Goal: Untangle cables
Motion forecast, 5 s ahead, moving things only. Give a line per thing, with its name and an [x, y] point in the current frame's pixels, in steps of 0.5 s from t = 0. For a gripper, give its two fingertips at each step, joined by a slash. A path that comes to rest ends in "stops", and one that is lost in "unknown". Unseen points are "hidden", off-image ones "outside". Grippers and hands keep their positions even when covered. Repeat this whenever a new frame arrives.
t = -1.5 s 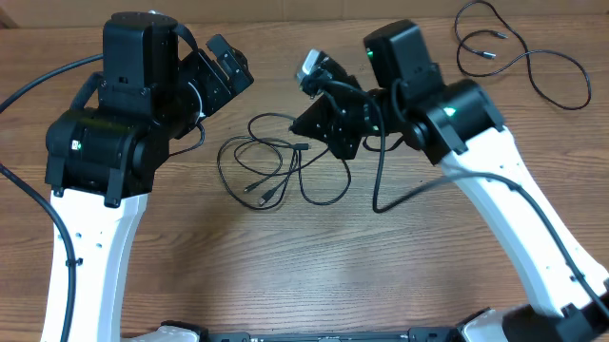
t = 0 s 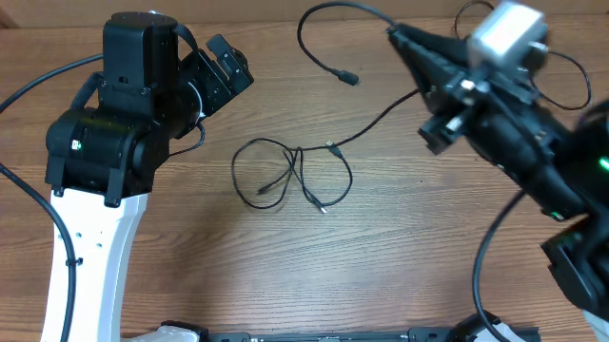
long black cable: [350, 106] [385, 112] [383, 111] [381, 111] [380, 111] [381, 111] [383, 111] [386, 110] [388, 110] [389, 111] [394, 115]
black cable with silver USB plug: [292, 175] [322, 192] stops
robot's left gripper: [198, 96]/[243, 59] [198, 96]/[243, 59] [198, 95]/[243, 58] [198, 96]/[243, 58] [230, 88]/[285, 91] [303, 109]/[327, 149] [327, 132]/[335, 170] [312, 127]/[319, 165] [329, 144]/[326, 184] [349, 175]/[349, 176] [347, 180]/[347, 180]
robot's right gripper: [401, 29]/[401, 29] outside outside outside outside outside outside outside outside outside outside

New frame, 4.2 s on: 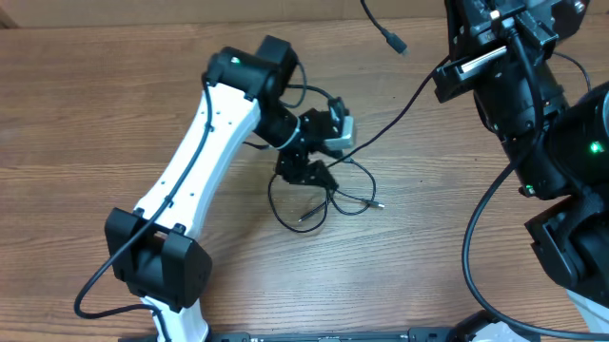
long black cable: [388, 110] [391, 113] [398, 118] [383, 116] [347, 128] [313, 102] [278, 76] [284, 86] [294, 86] [293, 78] [274, 92]
robot's left gripper: [343, 160]/[339, 186] [349, 175]/[349, 175] [346, 179]/[346, 180] [329, 134]/[329, 134] [297, 82]/[297, 82] [281, 67]/[281, 68] [246, 51]/[247, 51] [257, 60]/[257, 60] [278, 71]/[278, 71] [281, 52]/[281, 52] [268, 53]/[268, 53]
robot's right gripper: outside outside outside [449, 26]/[449, 26] [391, 50]/[454, 31] [385, 53]/[456, 31] [339, 78]/[395, 35] [301, 92]/[339, 33] [286, 113]/[308, 44] [278, 128]/[292, 59] [285, 104]/[307, 39]

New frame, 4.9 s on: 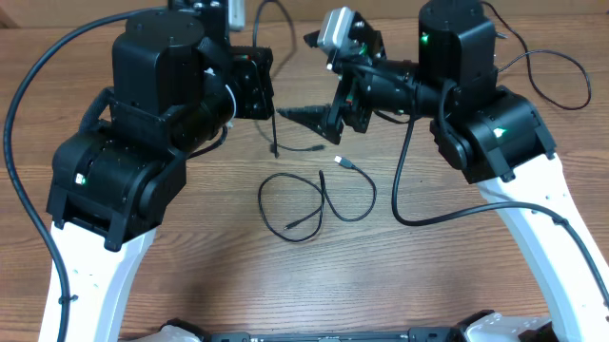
long black cable: [276, 87] [268, 109] [283, 107] [291, 114] [295, 128] [300, 137] [347, 118] [396, 101] [437, 99] [445, 101] [454, 101]
robot's left gripper: [269, 54]/[270, 54] [283, 57]/[283, 57] [296, 71]/[296, 71] [314, 82]/[314, 82] [313, 87]/[313, 87] [310, 88]/[311, 88] [289, 87]/[345, 117] [277, 86]/[335, 113] stops
robot's right gripper: [285, 108]/[306, 42] [284, 100]/[309, 36] [291, 89]/[321, 26] [291, 92]/[318, 27] [290, 89]/[302, 50] [297, 68]/[297, 68] [329, 35]/[329, 35] outside outside [485, 3]/[485, 3] [493, 19]/[493, 19]

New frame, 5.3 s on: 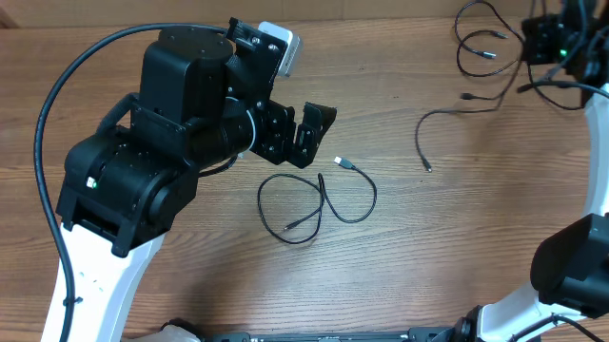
long black cable: [479, 103] [502, 108] [516, 116] [536, 128] [553, 137] [556, 139] [559, 140] stops
robot's right gripper: [532, 26]/[532, 26] [555, 47]/[555, 47] [580, 70]/[580, 70] [593, 79]/outside [580, 79]/outside [597, 86]/outside outside outside [484, 73]/[517, 76] [378, 95]/[408, 91] [322, 155]/[356, 154]

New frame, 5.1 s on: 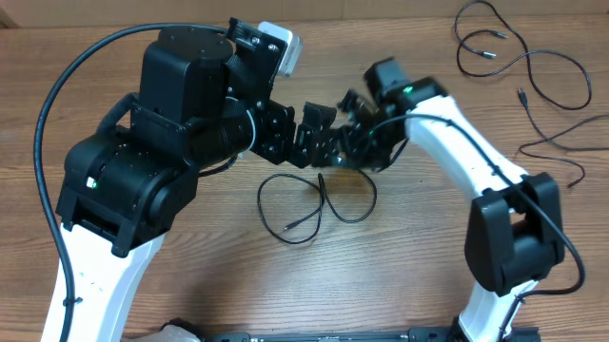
black cable with silver USB plug: [317, 201] [317, 201] [317, 201] [316, 203] [311, 210] [312, 212] [314, 202] [359, 168] [379, 150] [443, 176] [514, 185]
robot's right gripper: [314, 168]/[349, 168] [309, 194]/[337, 195] [308, 210]/[333, 208] [309, 230]/[333, 227] [307, 243]/[328, 238] [318, 239]/[320, 239] [330, 208]/[330, 208] [371, 134]/[371, 134] [405, 114]/[405, 114] [476, 125]/[477, 125] [571, 150]/[571, 150]

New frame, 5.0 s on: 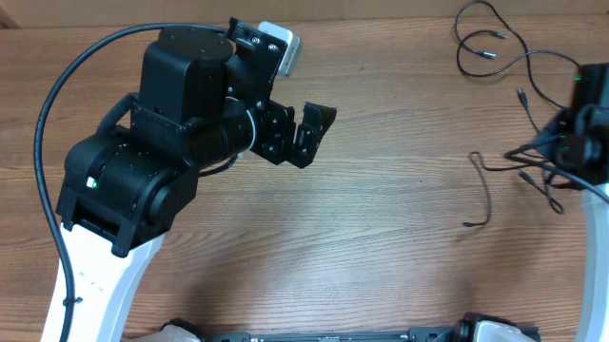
black cable with silver USB plug: [514, 185] [515, 198] [517, 211] [518, 216] [518, 216] [518, 215] [522, 213] [529, 211] stops
robot's right gripper: [571, 150]/[571, 150] outside [598, 138]/outside [478, 147]/[517, 174] [422, 164]/[461, 182] [413, 191]/[450, 208] [441, 191]/[483, 206] [491, 182]/[534, 204] [463, 169]/[503, 185] [432, 141]/[478, 142] [430, 139]/[477, 138]

